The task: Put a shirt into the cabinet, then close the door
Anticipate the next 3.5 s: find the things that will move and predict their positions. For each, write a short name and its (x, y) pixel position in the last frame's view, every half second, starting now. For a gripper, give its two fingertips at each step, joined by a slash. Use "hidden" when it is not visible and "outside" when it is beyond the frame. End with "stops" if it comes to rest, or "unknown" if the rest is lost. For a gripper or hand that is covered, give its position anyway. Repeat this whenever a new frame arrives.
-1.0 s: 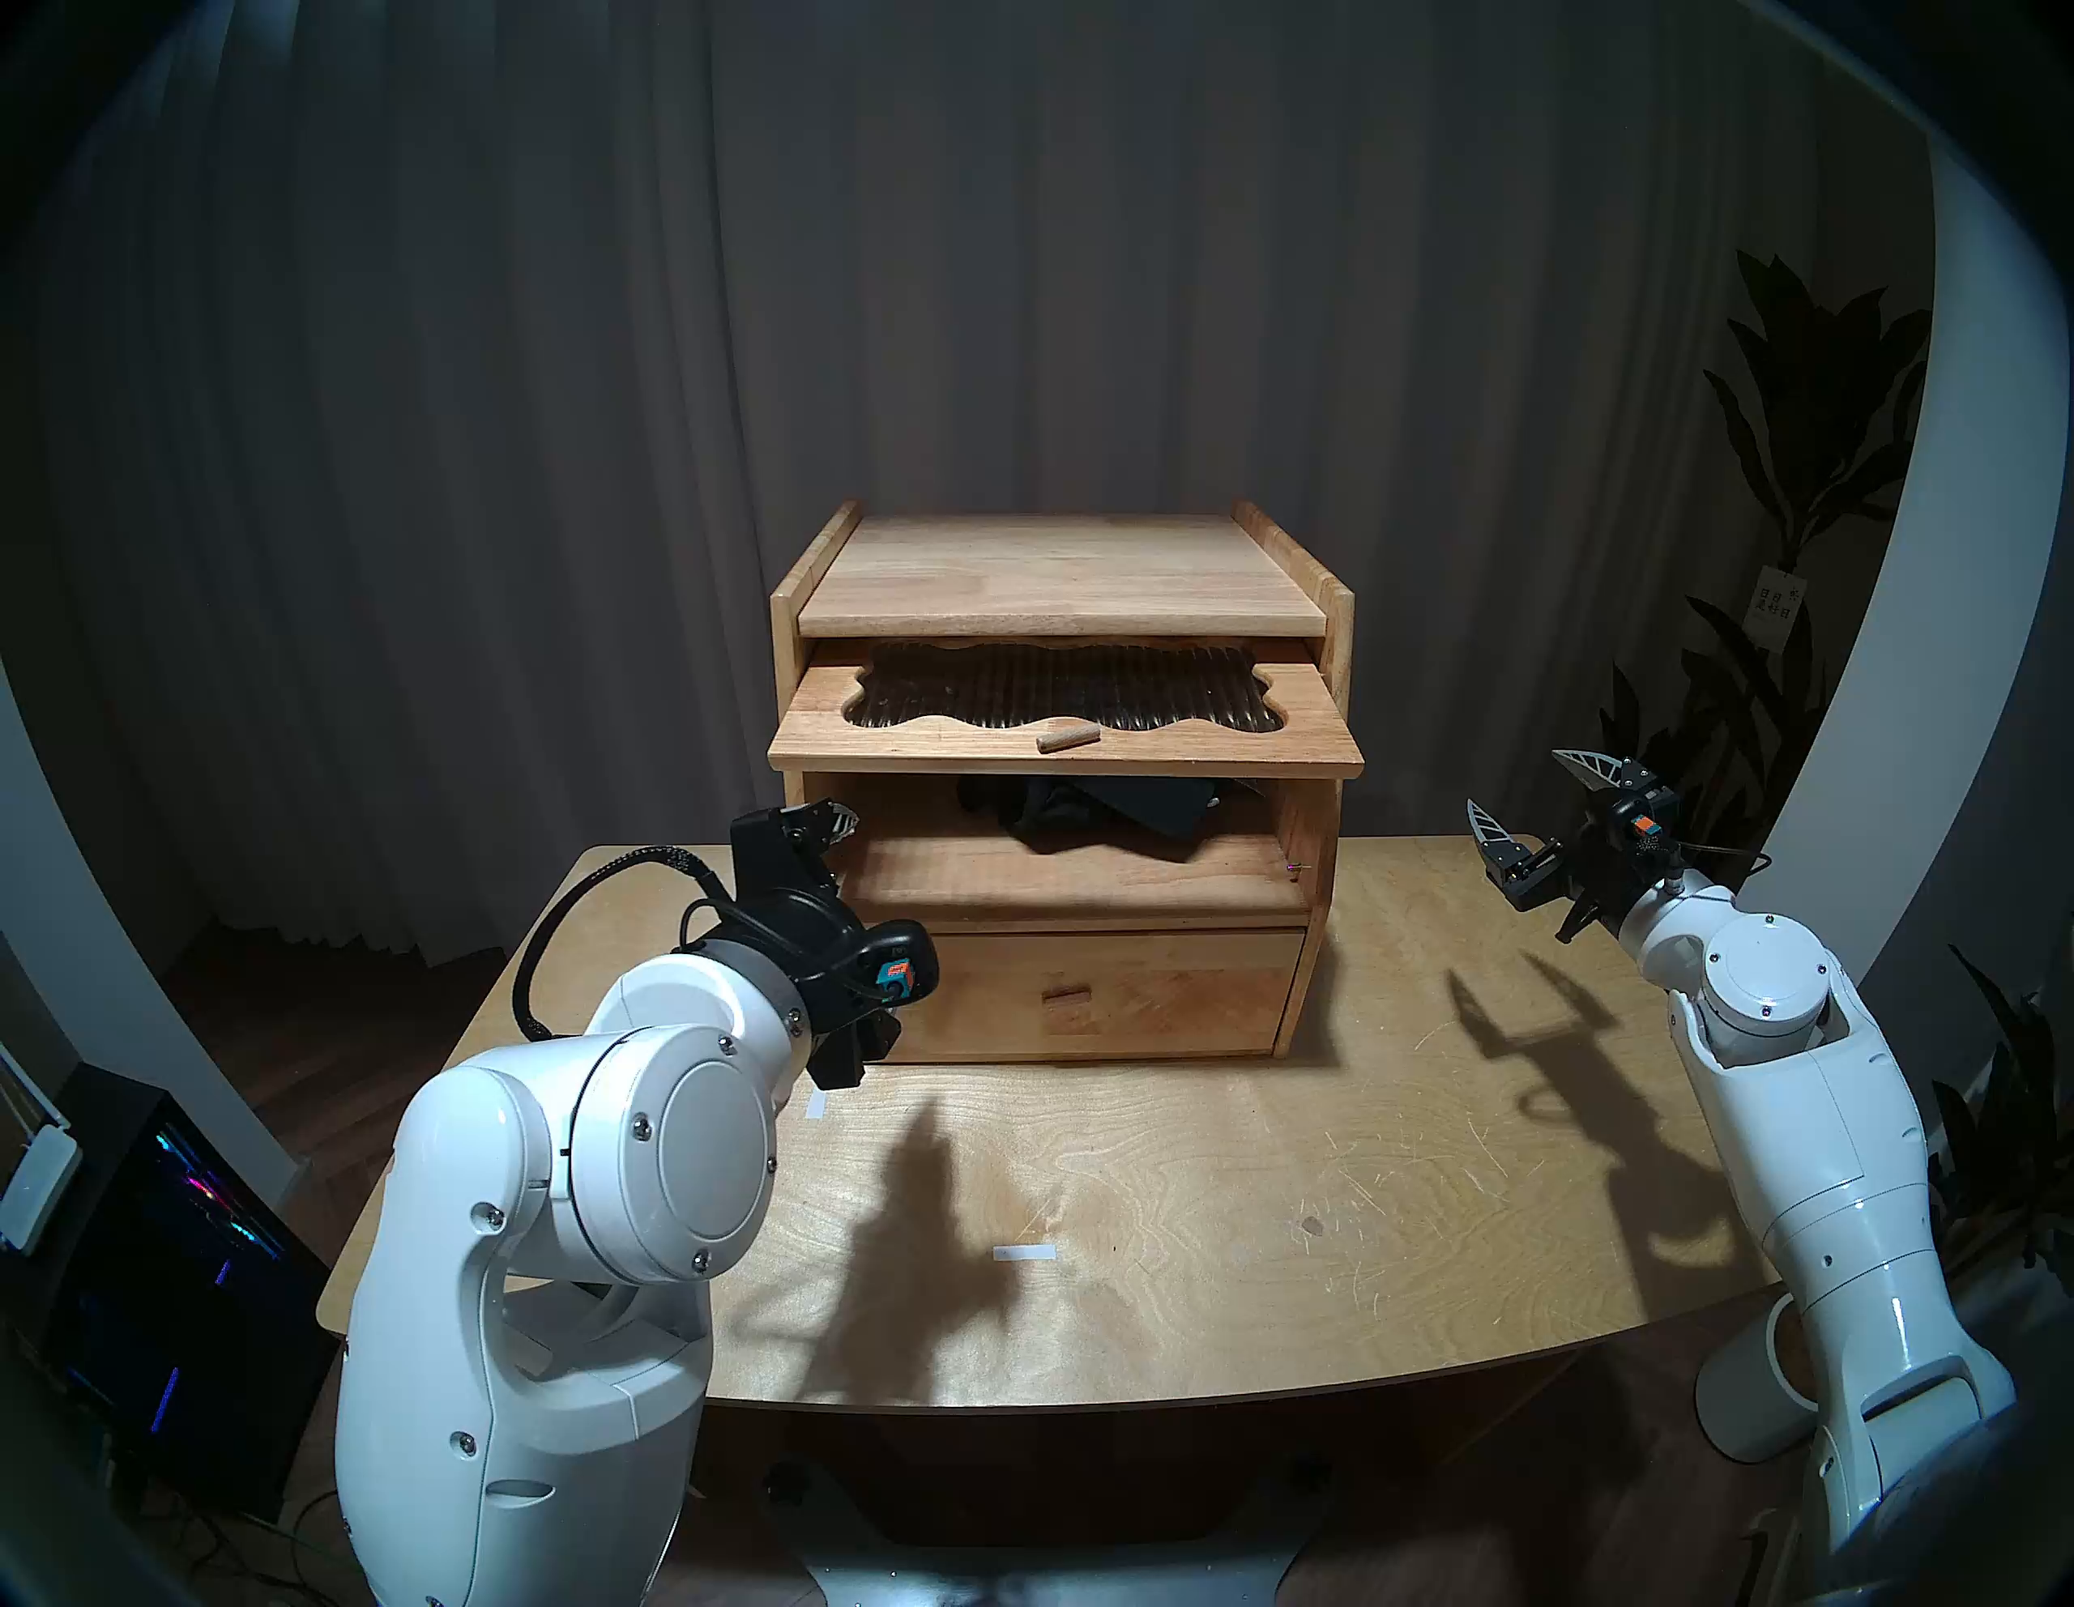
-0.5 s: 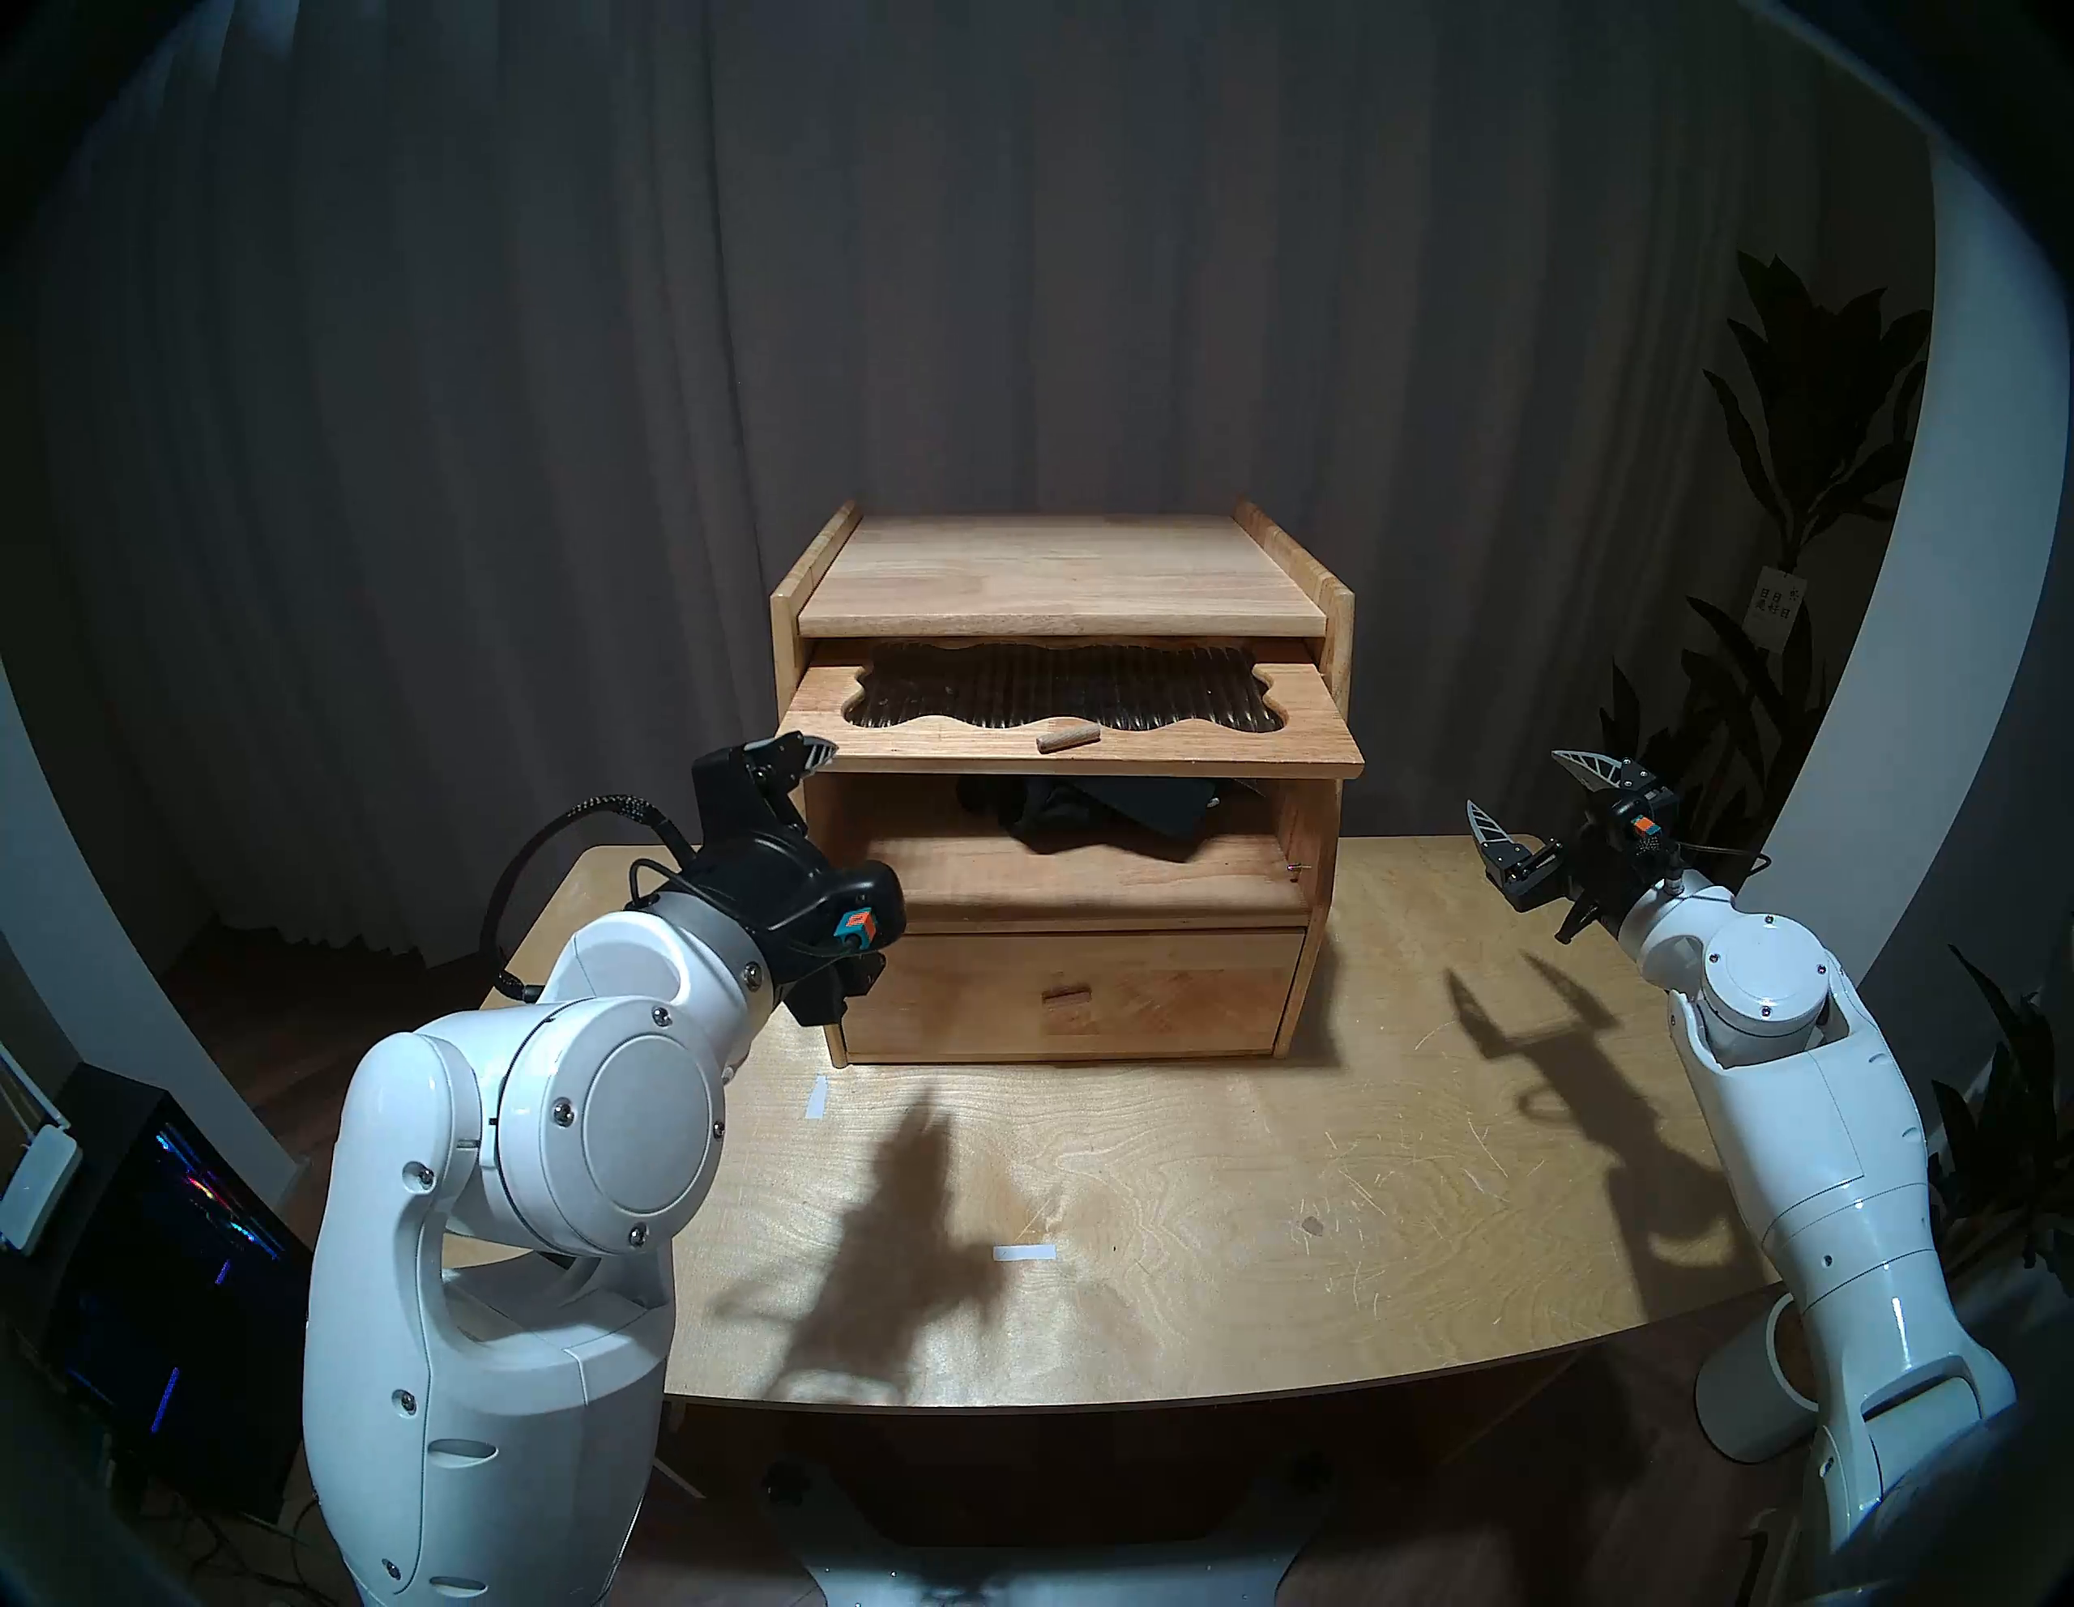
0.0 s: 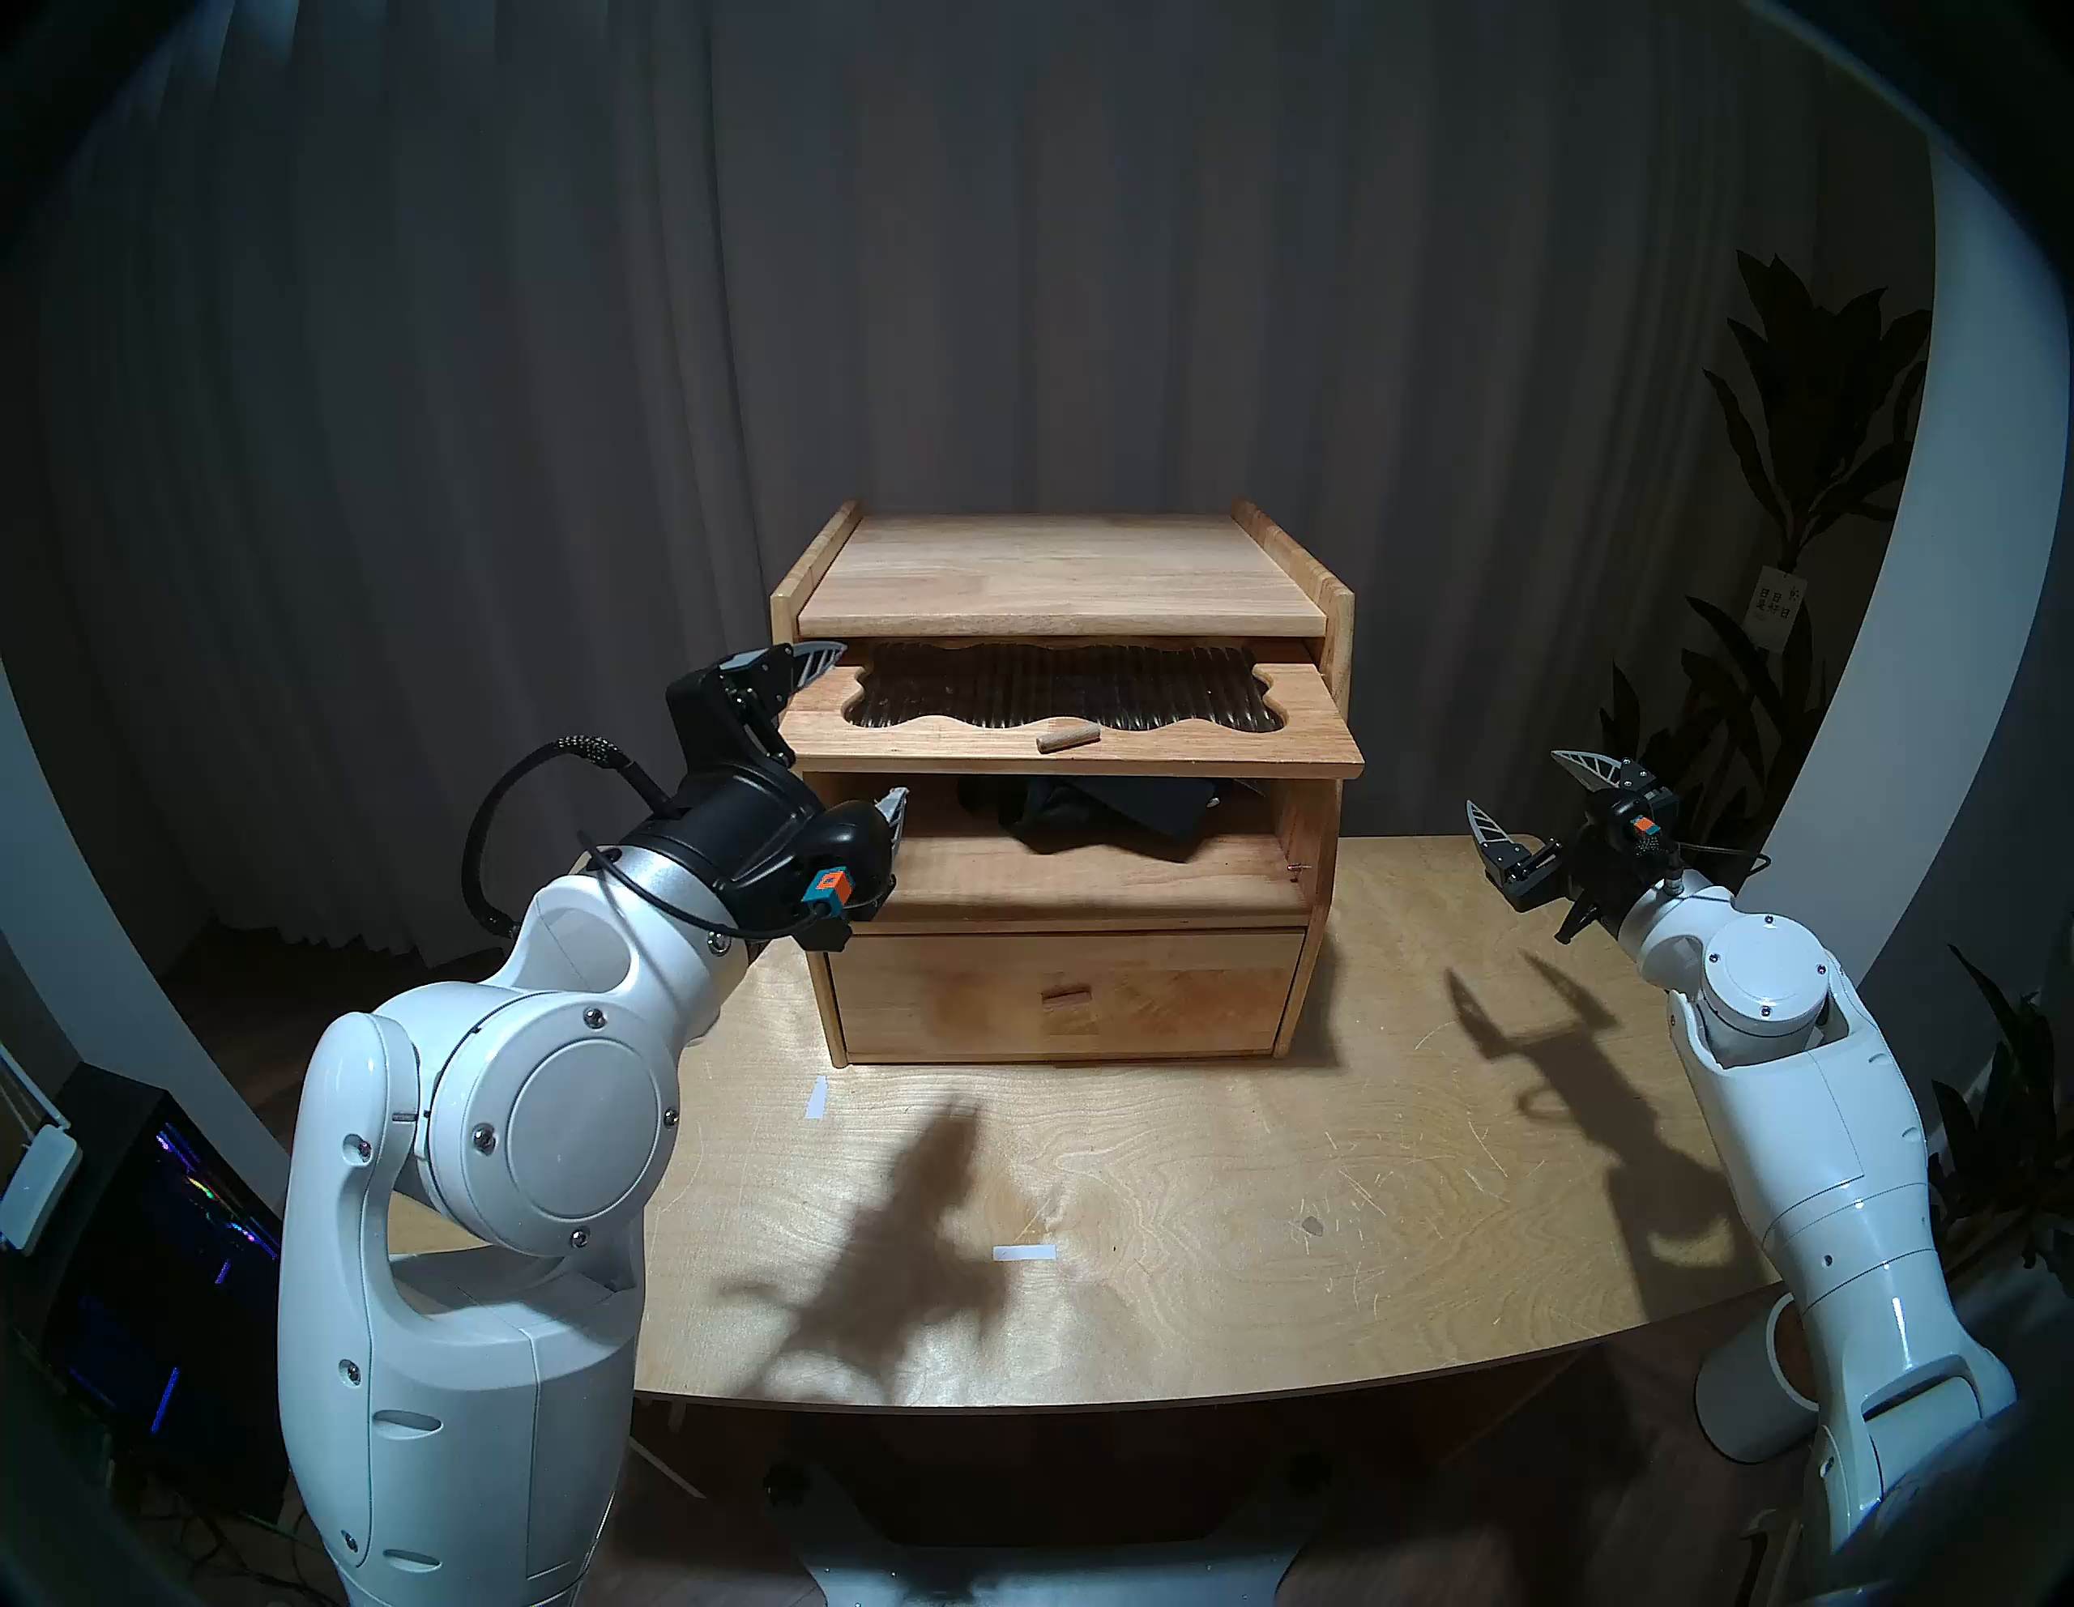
wooden cabinet door with wavy glass window: (1063, 687) (1063, 687) (1064, 684) (1066, 681) (1073, 693) (1073, 729) (1069, 748) (1065, 765)
robot's left gripper: (837, 661)/(889, 786) (880, 670)/(916, 784) (904, 689)/(928, 793) (911, 647)/(931, 748) (929, 708)/(935, 738) (912, 764)/(920, 797) (956, 878)/(966, 906) (846, 722)/(928, 831)

